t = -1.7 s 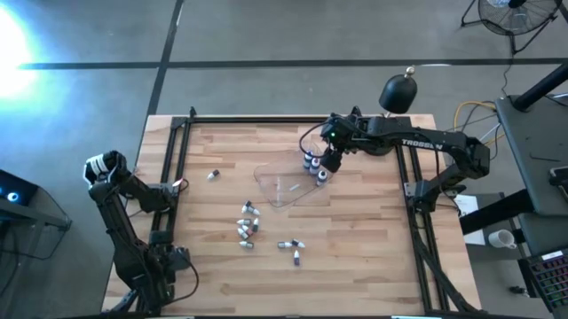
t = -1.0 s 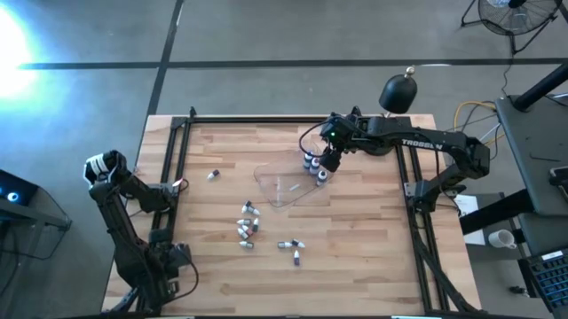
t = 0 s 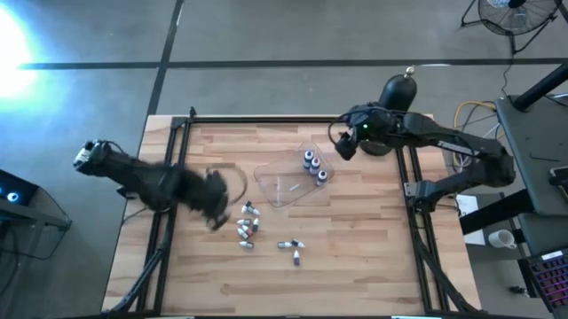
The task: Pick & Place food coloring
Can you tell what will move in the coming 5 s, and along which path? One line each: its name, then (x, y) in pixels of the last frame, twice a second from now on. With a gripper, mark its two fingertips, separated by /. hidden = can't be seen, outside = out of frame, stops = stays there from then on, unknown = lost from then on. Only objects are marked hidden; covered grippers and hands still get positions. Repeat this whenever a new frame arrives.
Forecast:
large pink-capped food coloring bottle: (212, 222) hidden hidden hidden hidden hidden hidden (300, 159) stops
robot's left gripper: (217, 206)/(219, 208) (264, 158)/(265, 161) (292, 152)/(292, 155) (296, 156)/(297, 160) (296, 154)/(296, 158) (298, 152)/(299, 157) (297, 148)/(297, 156) (298, 138)/(299, 147) (232, 163)/(238, 170) (211, 171)/(217, 177) (214, 169)/(219, 175)
robot's right gripper: (339, 134)/(349, 124) (351, 137)/(361, 127) (356, 142)/(366, 132) (362, 146)/(372, 137) (361, 148)/(371, 139) (360, 148)/(370, 138) (360, 148)/(370, 138) (360, 147)/(369, 138) (359, 148)/(369, 139) (357, 152)/(366, 143) (356, 154)/(365, 145)

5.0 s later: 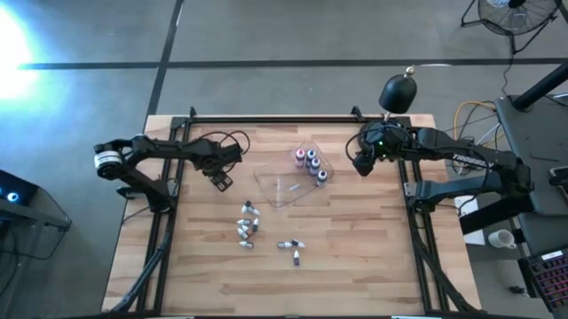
small white-capped food coloring bottle: hidden hidden hidden hidden hidden hidden (288, 185) (288, 185) (288, 185) (279, 189) (273, 192)
robot's left gripper: (214, 169)/(219, 175) (215, 174)/(218, 178) (218, 178)/(219, 178) (263, 152)/(263, 153) (279, 165)/(281, 170) (257, 165)/(260, 171) (240, 180)/(242, 186) (234, 180)/(237, 186) (233, 179)/(236, 185) (232, 179)/(235, 185) (234, 196)/(238, 201)
robot's right gripper: (356, 154)/(365, 145) (356, 154)/(365, 145) (356, 154)/(365, 145) (356, 154)/(365, 146) (350, 171)/(357, 162) (328, 217)/(332, 206) (304, 242)/(309, 230) (295, 247)/(300, 235) (297, 232)/(299, 230) (286, 183)/(295, 175) (307, 199)/(319, 189)

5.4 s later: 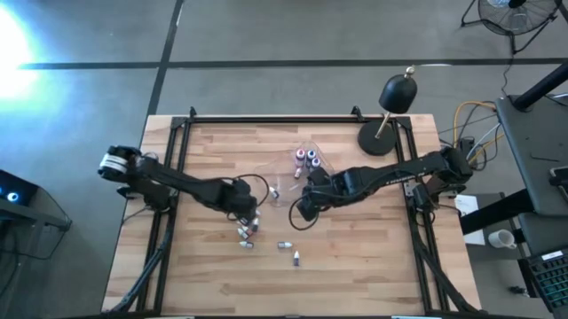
robot's left gripper: (241, 202)/(245, 206) (250, 202)/(254, 206) (251, 197)/(255, 201) (248, 201)/(252, 204) (252, 204)/(252, 204) (278, 179)/(278, 180) (284, 172)/(287, 181) (258, 179)/(261, 189) (243, 191)/(247, 201) (239, 199)/(243, 208) (240, 200)/(244, 209)
robot's right gripper: (309, 201)/(321, 192) (309, 201)/(321, 193) (309, 201)/(321, 192) (310, 201)/(321, 192) (310, 201)/(321, 192) (312, 202)/(323, 193) (313, 211)/(323, 200) (314, 251)/(314, 236) (306, 265)/(294, 256) (299, 262)/(290, 255) (300, 258)/(295, 251)

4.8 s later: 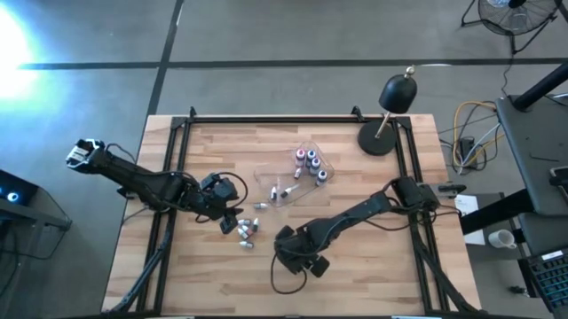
small white-capped food coloring bottle: (261, 206) (261, 206) (261, 206) (261, 206) (261, 206) (261, 206) (261, 206) (261, 199) (265, 190) (276, 182) (278, 180)
robot's left gripper: (240, 200)/(244, 209) (240, 198)/(244, 207) (240, 197)/(244, 206) (239, 197)/(244, 205) (250, 202)/(252, 212) (260, 198)/(261, 207) (263, 206)/(264, 213) (257, 208)/(257, 208) (270, 168)/(272, 170) (256, 174)/(259, 185) (243, 183)/(246, 193)
robot's right gripper: (300, 261)/(293, 255) (300, 249)/(299, 247) (290, 192)/(290, 189) (292, 186)/(297, 174) (315, 213)/(318, 197) (331, 226)/(337, 211) (331, 224)/(337, 211) (329, 219)/(336, 206) (327, 215)/(335, 203) (311, 228)/(317, 215) (289, 245)/(297, 235)

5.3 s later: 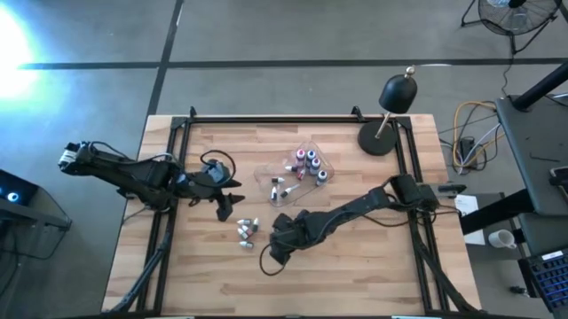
small white-capped food coloring bottle: (274, 193) (274, 193) (274, 193) (278, 194) (283, 194) (284, 193) (284, 193) (284, 193) (284, 193) (291, 185) (291, 184)
small white-capped food coloring bottle: (244, 222) (244, 222) (244, 222) (244, 222) (244, 222) (244, 222) (247, 219) (261, 200) (275, 182) (278, 173) (278, 173)
robot's left gripper: (241, 185)/(244, 195) (240, 187)/(244, 197) (240, 190)/(243, 200) (232, 192)/(235, 202) (241, 215)/(240, 225) (244, 215)/(244, 225) (247, 218)/(247, 222) (255, 209)/(255, 209) (275, 167)/(277, 172) (247, 187)/(248, 200) (244, 236)/(238, 247)
robot's right gripper: (282, 243)/(290, 233) (277, 239)/(283, 233) (278, 215)/(280, 211) (284, 192)/(295, 181) (302, 208)/(312, 195) (309, 212)/(319, 201) (309, 212)/(318, 202) (309, 212)/(318, 202) (310, 215)/(319, 205) (295, 228)/(299, 215) (286, 225)/(288, 211)

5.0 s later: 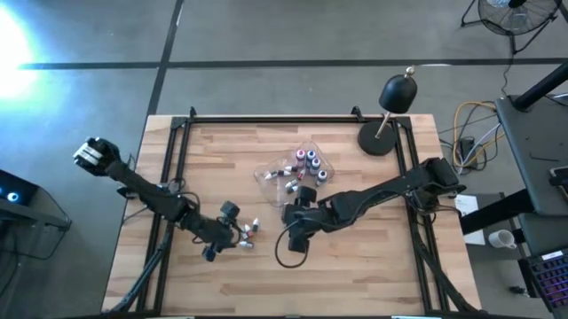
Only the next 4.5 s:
small white-capped food coloring bottle: (243, 234) (243, 234) (246, 230) (256, 206) (273, 174) stops
robot's left gripper: (244, 236)/(238, 247) (246, 236)/(240, 246) (246, 237)/(244, 240) (252, 216)/(252, 217) (278, 165)/(280, 172) (257, 186)/(258, 195) (244, 222)/(245, 230) (250, 225)/(253, 233) (258, 242)/(261, 250) (253, 254)/(257, 262)
robot's right gripper: (286, 225)/(288, 211) (285, 226)/(289, 212) (285, 225)/(289, 211) (290, 214)/(297, 202) (301, 202)/(308, 190) (303, 205)/(310, 192) (307, 212)/(314, 199) (347, 188)/(356, 177) (351, 188)/(359, 177) (354, 185)/(361, 174)

